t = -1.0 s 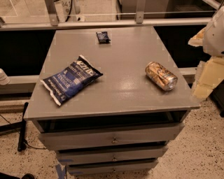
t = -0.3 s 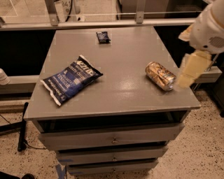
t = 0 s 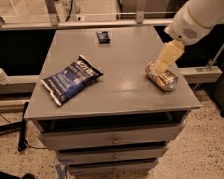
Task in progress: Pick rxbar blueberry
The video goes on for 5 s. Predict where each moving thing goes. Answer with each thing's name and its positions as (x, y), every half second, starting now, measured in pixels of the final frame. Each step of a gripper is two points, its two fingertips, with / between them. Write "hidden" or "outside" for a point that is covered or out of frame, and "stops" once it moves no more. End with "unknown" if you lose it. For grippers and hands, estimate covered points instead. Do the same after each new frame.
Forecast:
robot gripper: (155, 73)/(165, 30) (134, 57)/(151, 24) (125, 49)/(145, 20) (121, 45)/(143, 18) (110, 44)/(132, 20) (98, 45)/(120, 23) (96, 46)/(116, 25) (97, 46)/(115, 28) (98, 44)/(114, 28) (102, 40)/(113, 31) (106, 37)/(111, 33)

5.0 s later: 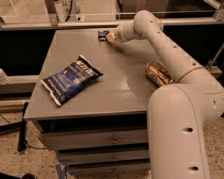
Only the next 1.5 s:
small blue rxbar: (104, 36) (105, 35) (106, 28) (108, 22)
robot gripper: (106, 37)/(111, 33) (108, 33)/(110, 31) (108, 23)/(110, 22) (109, 15)/(111, 13)

